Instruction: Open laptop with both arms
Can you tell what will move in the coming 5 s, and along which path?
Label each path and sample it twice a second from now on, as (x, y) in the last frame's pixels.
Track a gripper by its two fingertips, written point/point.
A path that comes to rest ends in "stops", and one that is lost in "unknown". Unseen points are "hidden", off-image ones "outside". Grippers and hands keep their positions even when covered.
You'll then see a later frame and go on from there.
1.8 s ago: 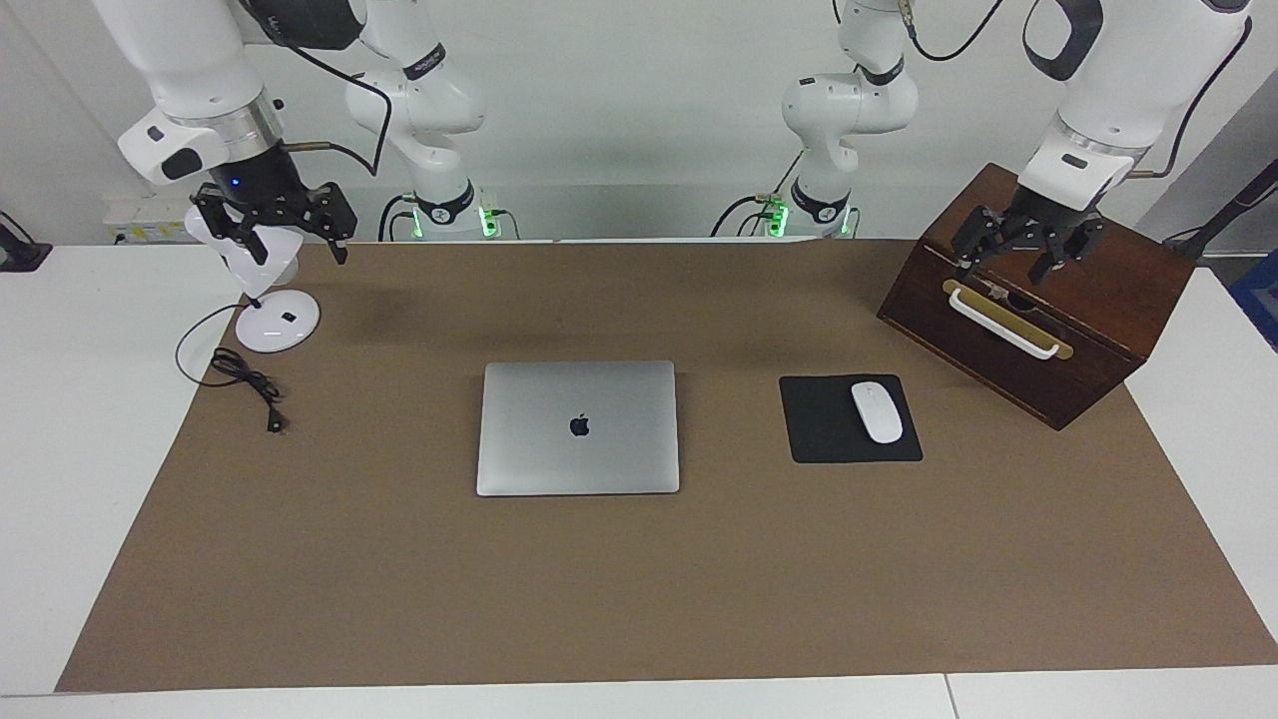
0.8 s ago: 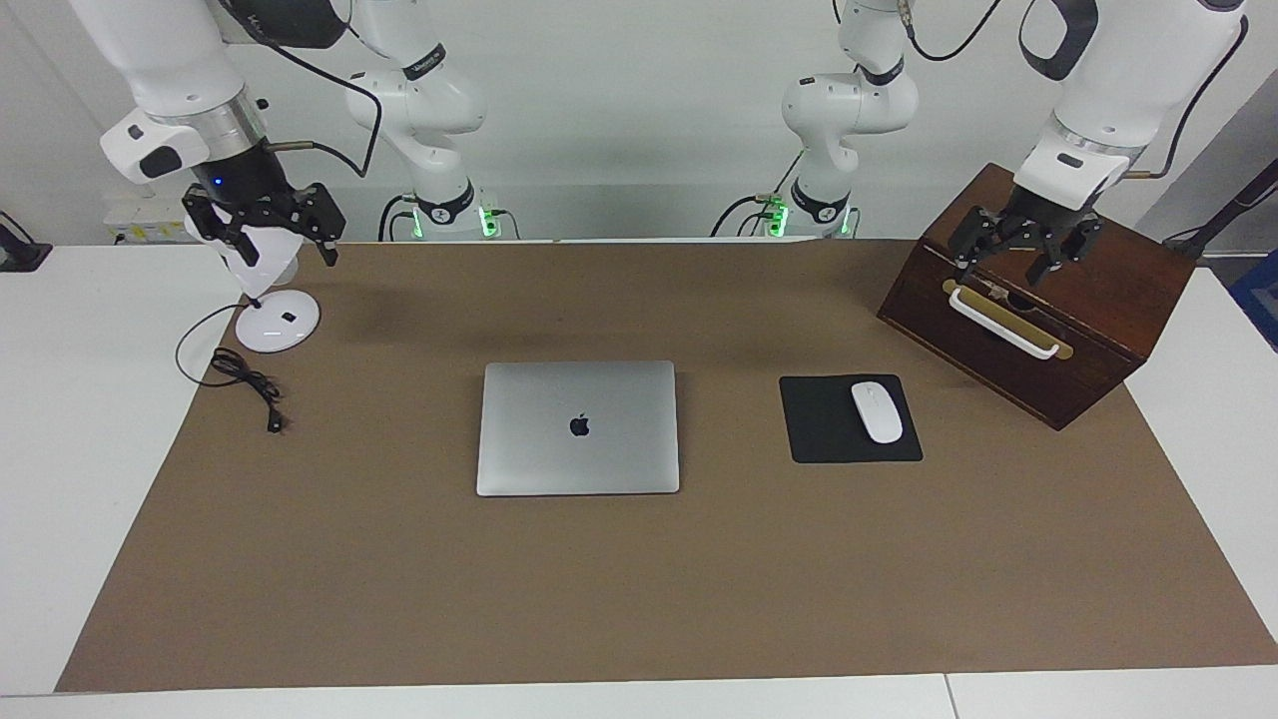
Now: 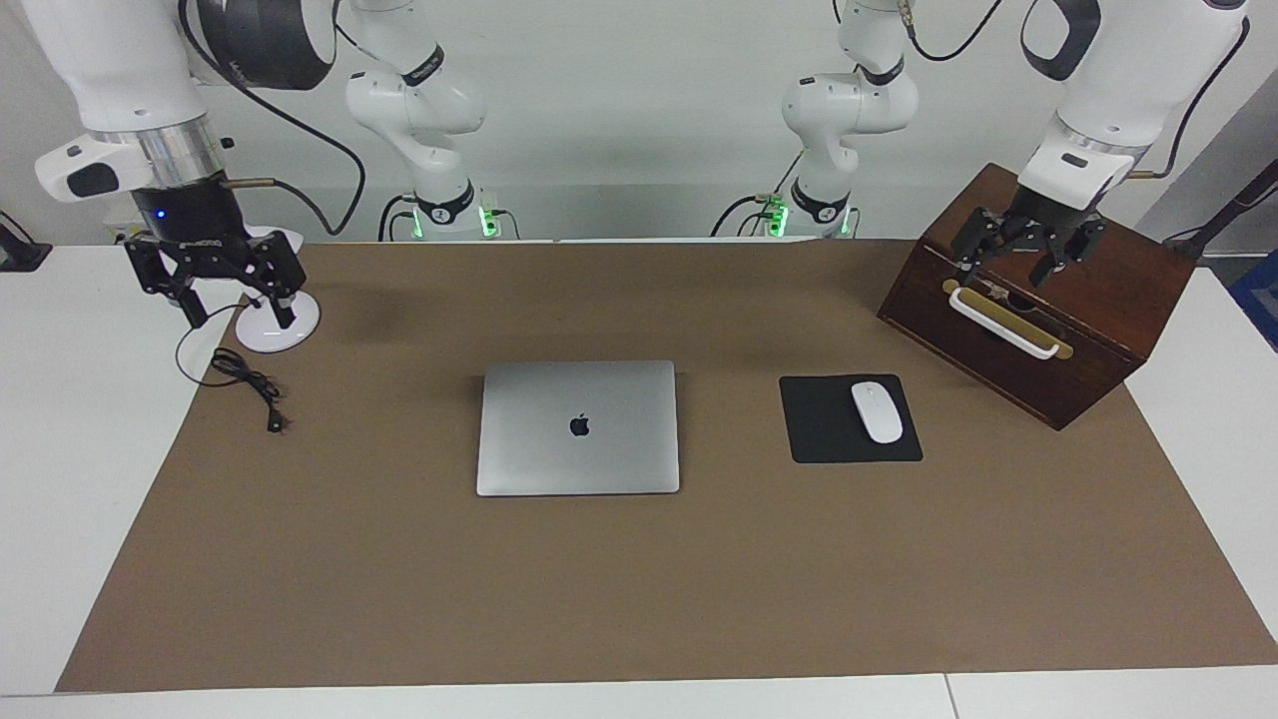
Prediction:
robot's left gripper: (966, 281)/(1033, 281) (995, 295)/(1016, 295) (990, 313)/(990, 313) (893, 339)/(894, 339) (817, 344)/(818, 344) (751, 354)/(752, 355) (710, 360)/(710, 360) (682, 355)/(683, 355) (672, 369)/(673, 369) (670, 383)/(670, 383) (671, 393)/(672, 393)
robot's right gripper: (204, 322)/(285, 323) (255, 426)/(314, 421) (380, 490)/(436, 478) (479, 454)/(519, 442) (530, 387)/(558, 381) (541, 361)/(564, 362) (544, 342)/(566, 345) (543, 337)/(565, 340) (543, 341)/(565, 345) (535, 355)/(557, 359) (528, 361)/(551, 366)

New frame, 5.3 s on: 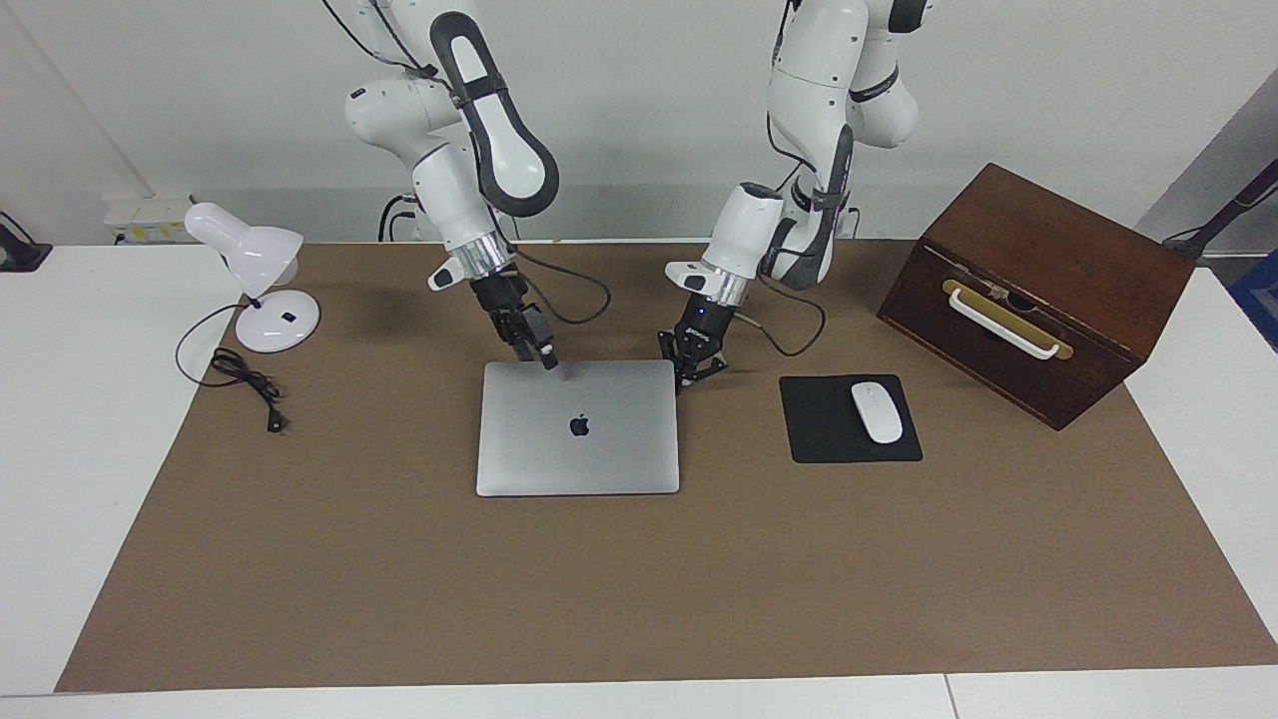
robot's left gripper: (673, 396)/(674, 397) (673, 397)/(674, 397) (673, 397)/(673, 397) (673, 397)/(673, 397) (673, 397)/(673, 397) (673, 397)/(673, 397) (673, 397)/(673, 397) (673, 397)/(673, 397) (673, 397)/(673, 397) (674, 393)/(675, 393) (701, 387)/(702, 387)
robot's right gripper: (530, 363)/(552, 367) (532, 366)/(555, 369) (540, 373)/(562, 376) (555, 395)/(579, 391) (538, 420)/(562, 414) (536, 446)/(561, 439) (536, 457)/(562, 450) (578, 396)/(598, 382) (546, 375)/(582, 334) (400, 381)/(469, 334) (364, 293)/(440, 271)

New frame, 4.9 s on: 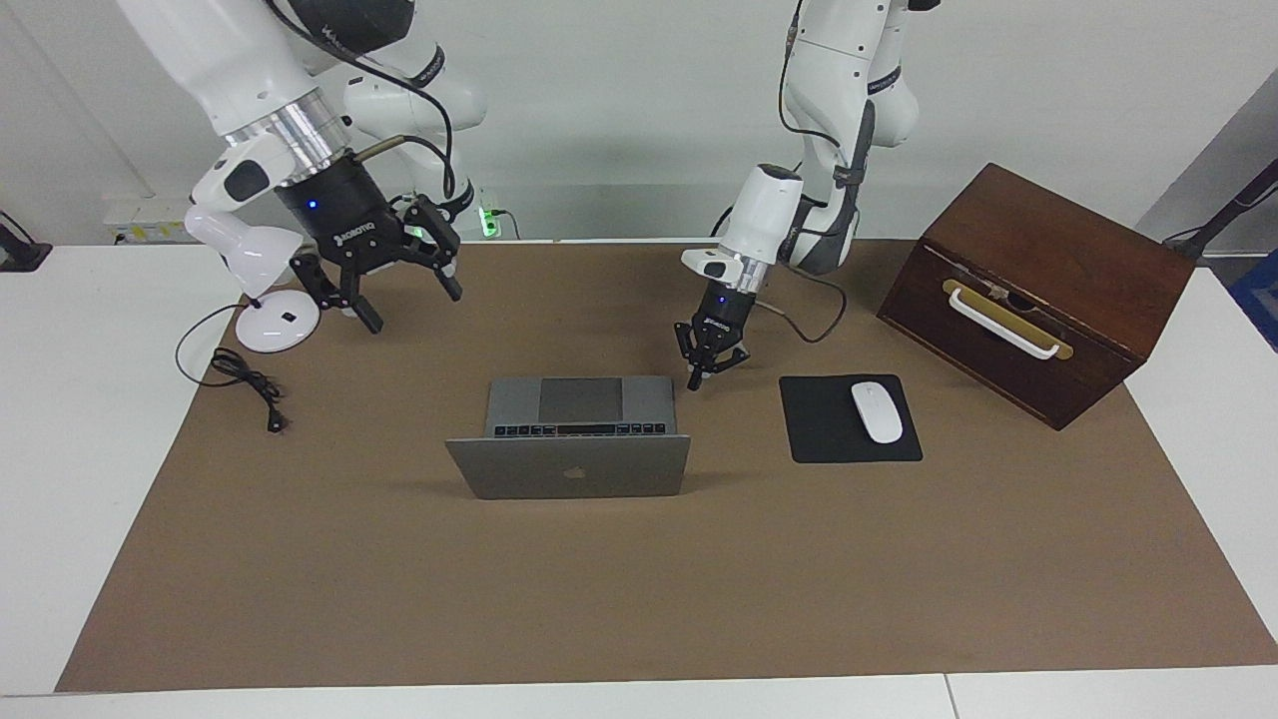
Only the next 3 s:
robot's left gripper: (692, 390)/(692, 391) (730, 376)/(730, 376) (796, 350)/(814, 355) (875, 329)/(940, 336) (970, 293)/(1037, 292) (991, 269)/(1060, 268) (988, 270)/(1055, 269)
robot's right gripper: (384, 332)/(456, 301) (305, 244)/(385, 239) (232, 266)/(310, 268) (229, 264)/(307, 266) (250, 267)/(324, 266) stops

